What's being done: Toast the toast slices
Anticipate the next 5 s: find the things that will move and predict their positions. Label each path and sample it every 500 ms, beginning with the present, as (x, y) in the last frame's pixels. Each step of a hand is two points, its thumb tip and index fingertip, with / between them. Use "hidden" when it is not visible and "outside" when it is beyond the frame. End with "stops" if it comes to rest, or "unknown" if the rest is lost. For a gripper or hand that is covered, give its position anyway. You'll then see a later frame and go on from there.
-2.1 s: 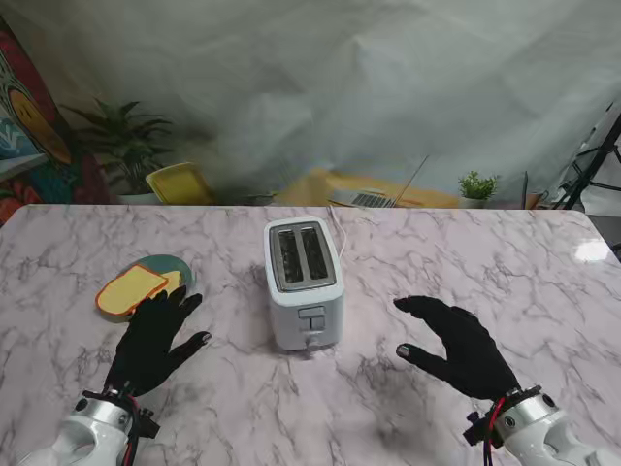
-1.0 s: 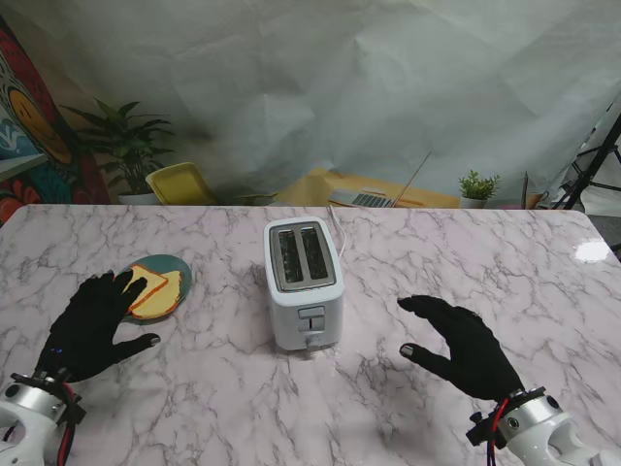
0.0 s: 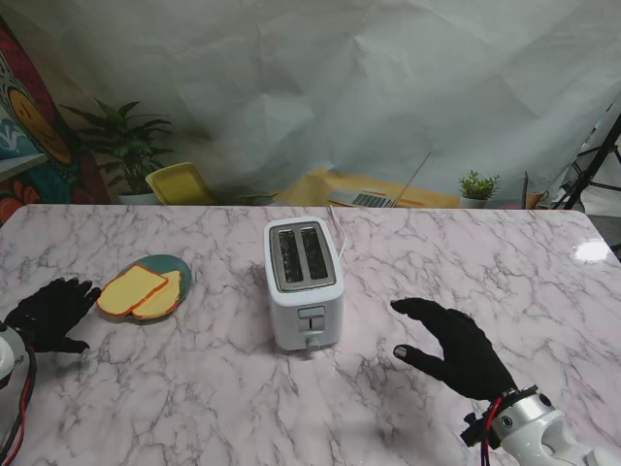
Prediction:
toast slice with orange crust: (131, 290) (131, 290) (131, 290) (131, 290) (133, 289) (132, 288) (133, 287) (135, 284) (137, 279) (134, 266) (137, 242)
left black-gloved robot hand: (87, 347)/(99, 290) (97, 340)/(116, 290) (95, 330)/(122, 288) (99, 326)/(125, 289) (110, 308)/(129, 289) (113, 304)/(131, 289) (117, 301)/(134, 286) (118, 295)/(132, 284) (119, 284)/(133, 272) (114, 257)/(125, 246) (116, 232)/(127, 221)

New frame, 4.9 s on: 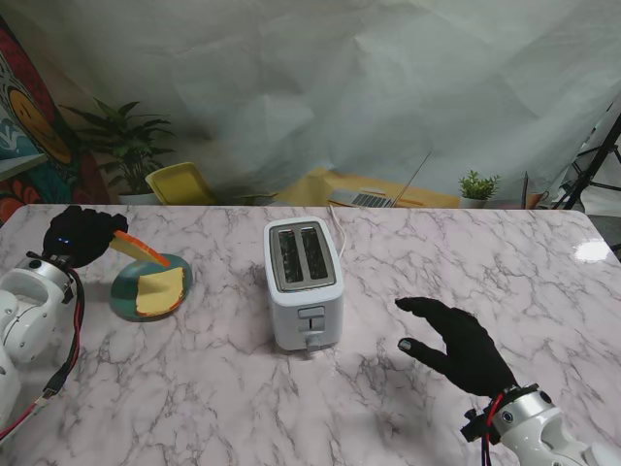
toast slice with orange crust: (135, 248) (162, 226) (214, 223) (266, 229) (285, 232) (286, 234) (286, 236) (284, 240) (286, 241) (283, 243) (290, 245)
left black-gloved robot hand: (115, 237)/(126, 226) (136, 217)/(149, 206) (185, 213)/(199, 203) (238, 216)/(253, 206) (257, 222)/(271, 208) (259, 229)/(271, 209) (263, 233)/(274, 211) (268, 233)/(271, 214) (271, 226)/(267, 210) (276, 225)/(273, 207) (281, 226)/(279, 206)
right black-gloved robot hand: (400, 344)/(396, 302) (378, 335)/(378, 292) (333, 305)/(338, 258) (302, 265)/(303, 217) (282, 261)/(284, 216) (261, 256)/(266, 210) (254, 241)/(269, 205) (278, 233)/(283, 215) (293, 233)/(302, 217) (286, 239)/(300, 217) (293, 237)/(301, 217)

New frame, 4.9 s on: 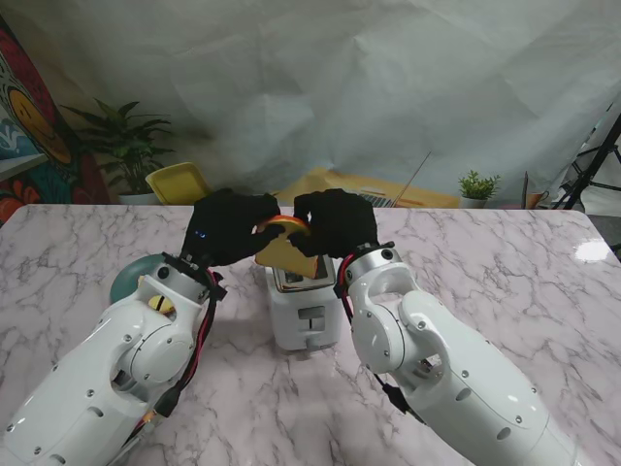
toast slice with orange crust: (286, 246) (308, 244) (323, 223) (327, 216) (320, 215) (310, 215) (308, 214) (310, 214) (311, 213) (315, 212) (317, 213)
left black-gloved robot hand: (282, 228)/(279, 210) (277, 217)/(276, 193) (257, 217)/(249, 177) (252, 253)/(241, 211) (250, 281)/(236, 239) (246, 290)/(233, 246) (237, 295)/(231, 248) (224, 288)/(225, 236) (210, 280)/(220, 223) (199, 283)/(212, 223) (199, 287)/(213, 228)
right black-gloved robot hand: (290, 238)/(299, 217) (306, 234)/(310, 213) (323, 214)/(330, 193) (321, 204)/(334, 186) (311, 200)/(328, 184) (300, 199)/(318, 184) (298, 198)/(316, 184) (299, 197)/(316, 184) (300, 196)/(317, 184) (306, 195)/(324, 183) (311, 194)/(329, 182)

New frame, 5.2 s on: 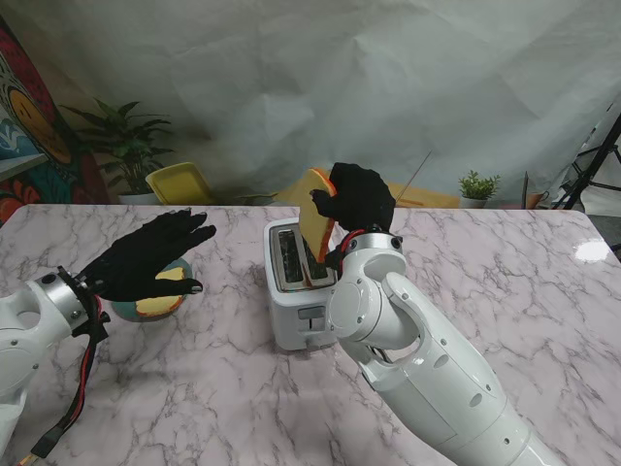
toast slice with orange crust: (317, 214) (328, 211) (333, 214) (331, 221) (330, 228) (323, 231) (321, 236) (321, 240) (320, 242) stops
left black-gloved robot hand: (201, 287)/(214, 229) (205, 286)/(218, 227) (206, 286)/(221, 226) (207, 286)/(222, 226) (207, 287)/(222, 226) (206, 288)/(222, 227) (205, 289)/(220, 229) (205, 290)/(219, 230) (208, 291)/(223, 231) (210, 291)/(225, 231) (212, 291)/(229, 230)
right black-gloved robot hand: (311, 193)/(330, 182) (326, 190)/(344, 180) (331, 193)/(349, 185) (330, 202)/(348, 193) (327, 208)/(345, 200) (320, 211)/(338, 203) (317, 216)/(334, 206) (318, 222)/(336, 211) (314, 224)/(333, 213) (310, 226)/(335, 214) (313, 229)/(347, 215)

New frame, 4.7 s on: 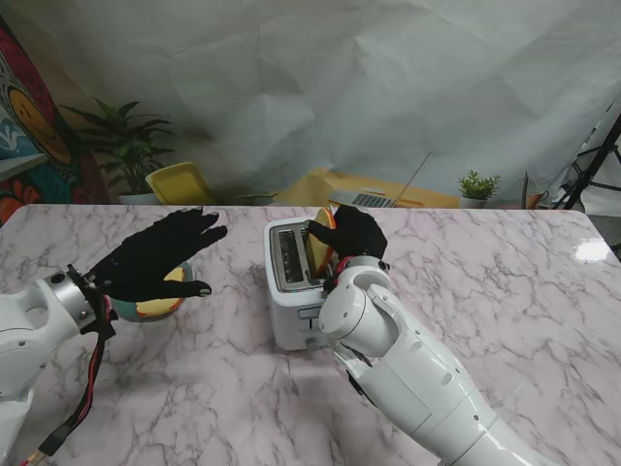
left black-gloved robot hand: (210, 291)/(226, 230) (214, 290)/(231, 230) (236, 292)/(260, 231) (240, 296)/(263, 233) (230, 302)/(247, 239) (195, 320)/(204, 260) (179, 331)/(181, 275) (166, 335)/(168, 284) (163, 330)/(171, 290) (165, 321)/(176, 293) (165, 312)/(175, 293)
right black-gloved robot hand: (308, 224)/(337, 213) (317, 232)/(355, 217) (339, 227)/(375, 220) (349, 233)/(382, 212) (358, 255)/(385, 220) (358, 283)/(377, 239) (351, 288)/(366, 245) (349, 290)/(361, 250) (350, 289)/(363, 251) (353, 287)/(365, 250) (355, 285)/(367, 250)

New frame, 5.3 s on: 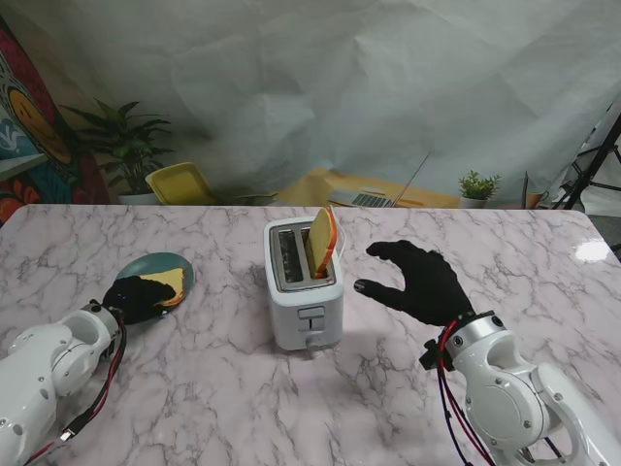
toast slice with mottled crust: (159, 288) (159, 287) (153, 276) (174, 245) (207, 222) (237, 215) (254, 227) (260, 238) (256, 245) (268, 240) (279, 239)
left black-gloved robot hand: (166, 311)/(175, 293) (163, 300)/(173, 287) (150, 264)/(159, 252) (169, 230)/(176, 220) (195, 208)/(207, 198) (219, 203)/(237, 196) (235, 211)/(254, 211) (241, 217)/(260, 222) (241, 222)/(258, 231) (251, 217)/(269, 225) (264, 216)/(280, 224)
right black-gloved robot hand: (355, 285)/(368, 250) (353, 283)/(366, 249) (354, 290)/(347, 250) (362, 291)/(343, 244) (361, 291)/(337, 244) (356, 286)/(330, 238) (354, 284)/(329, 237) (353, 283)/(330, 236) (353, 283)/(328, 236) (354, 281)/(329, 234) (363, 278)/(338, 231)

